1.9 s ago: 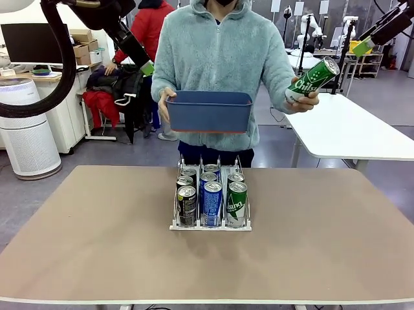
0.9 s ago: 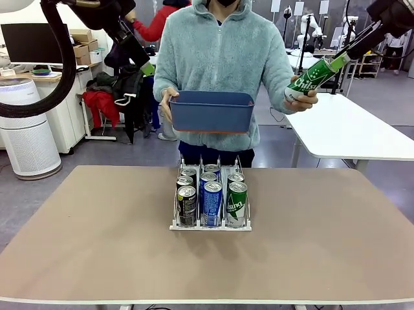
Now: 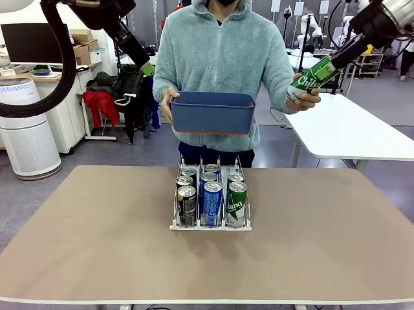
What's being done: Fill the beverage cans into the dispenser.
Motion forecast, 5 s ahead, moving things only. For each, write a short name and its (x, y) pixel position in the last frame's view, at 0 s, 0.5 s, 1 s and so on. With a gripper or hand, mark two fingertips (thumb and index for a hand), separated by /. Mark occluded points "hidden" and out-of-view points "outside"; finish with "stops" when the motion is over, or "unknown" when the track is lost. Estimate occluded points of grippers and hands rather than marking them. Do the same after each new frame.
blue plastic bin: (212, 113) (212, 113) (212, 112) (211, 112) (211, 112) (211, 112) (210, 112) (206, 112) (203, 112) (203, 114) (210, 112)
hand on the left: (179, 96)/(173, 121) (178, 95)/(172, 120) (178, 94)/(171, 119) (177, 94)/(171, 119) (177, 94)/(171, 119) (178, 94)/(171, 119) (176, 94)/(169, 120) (173, 94)/(166, 120) (168, 95)/(162, 121) (168, 97)/(162, 123) (174, 96)/(169, 121)
hand on the right: (296, 76)/(311, 93) (296, 76)/(312, 93) (296, 76)/(312, 93) (295, 77)/(311, 93) (294, 77)/(311, 94) (294, 77)/(311, 94) (294, 77)/(311, 94) (294, 77)/(311, 94) (294, 77)/(311, 94) (300, 67)/(331, 98) (310, 62)/(344, 105)

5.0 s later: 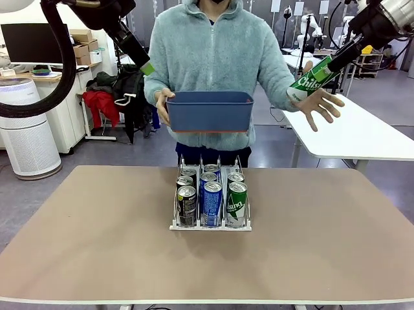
green Chilsung can: (313, 79) (313, 79) (309, 87) (310, 108) (313, 146) (312, 165) (307, 170) (290, 180) (275, 190) (266, 200) (257, 210)
blue plastic bin: (210, 112) (221, 113) (223, 111) (224, 110) stops
hand on the left: (174, 96)/(169, 121) (187, 96)/(180, 121) (189, 94)/(183, 119) (191, 93)/(185, 118) stops
hand on the right: (310, 62)/(344, 105) (256, 97)/(263, 123) (257, 95)/(263, 121) stops
robot's right gripper: (319, 75)/(315, 80) (319, 75)/(315, 80) (316, 79)/(311, 83) (314, 108)/(306, 113) (316, 149)/(308, 155) (314, 163)/(307, 168) (312, 165)/(306, 171) (293, 175)/(284, 182) (272, 189)/(262, 197) (269, 198)/(260, 206) (263, 208)/(254, 217)

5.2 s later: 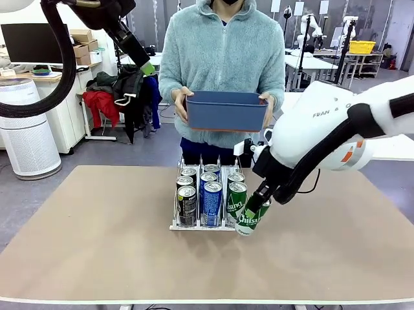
green Chilsung can: (253, 214) (250, 209) (248, 204) (245, 200) (242, 197) (239, 201) (237, 205) stops
green Chilsung can: (236, 204) (235, 202) (234, 201) (233, 198) (232, 194) stops
green Chilsung can: (235, 193) (235, 192) (235, 190) (235, 188) (234, 184) stops
robot's right gripper: (258, 207)/(248, 217) (257, 206)/(247, 216) (254, 195)/(244, 205) (252, 188)/(243, 197) (249, 184)/(240, 192) (243, 192)/(234, 200) (243, 194)/(234, 202) (244, 193)/(233, 202) (247, 183)/(233, 195) (251, 175)/(236, 188) (251, 175)/(236, 188)

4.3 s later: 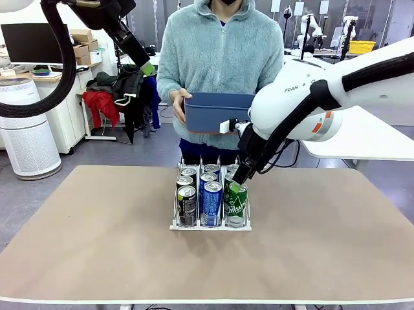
robot's right gripper: (250, 176)/(235, 190) (251, 174)/(236, 188) (251, 174)/(236, 187) (268, 112)/(252, 122) (296, 55)/(279, 60) (313, 22)/(294, 26) (317, 22)/(298, 27) stops

